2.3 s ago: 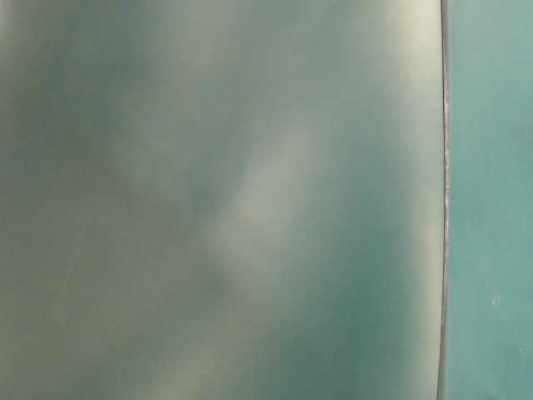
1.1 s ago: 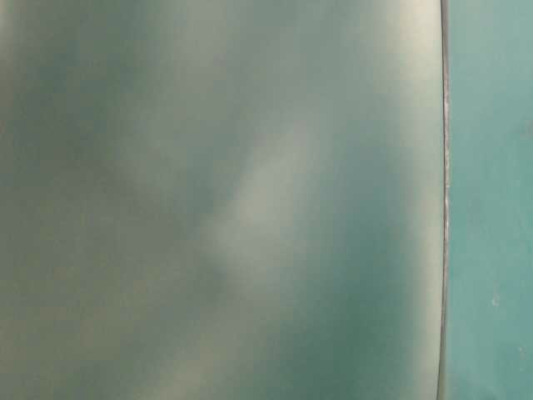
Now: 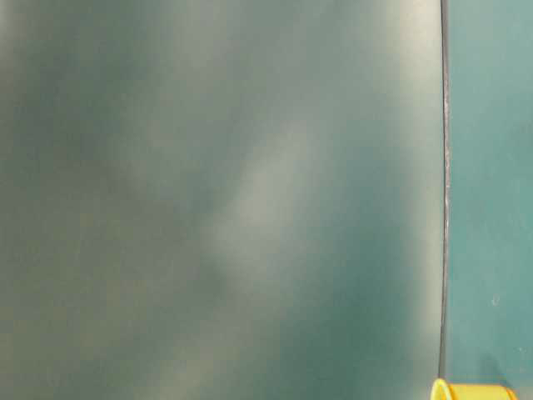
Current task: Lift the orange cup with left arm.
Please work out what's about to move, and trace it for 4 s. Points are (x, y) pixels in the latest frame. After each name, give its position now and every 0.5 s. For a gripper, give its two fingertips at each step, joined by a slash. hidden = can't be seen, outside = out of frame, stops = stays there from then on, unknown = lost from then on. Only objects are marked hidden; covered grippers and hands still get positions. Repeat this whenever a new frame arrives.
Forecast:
orange cup: (473, 398) (475, 397) (476, 393) (475, 391) (470, 389) (437, 387) (383, 388) (355, 392) (332, 395)
black robot gripper: outside outside (498, 389)/(491, 398) (502, 388)/(495, 398) (499, 386)/(492, 398) (464, 384)/(457, 397) (407, 386)/(401, 398) (379, 392)/(373, 398) (356, 398)/(350, 398)

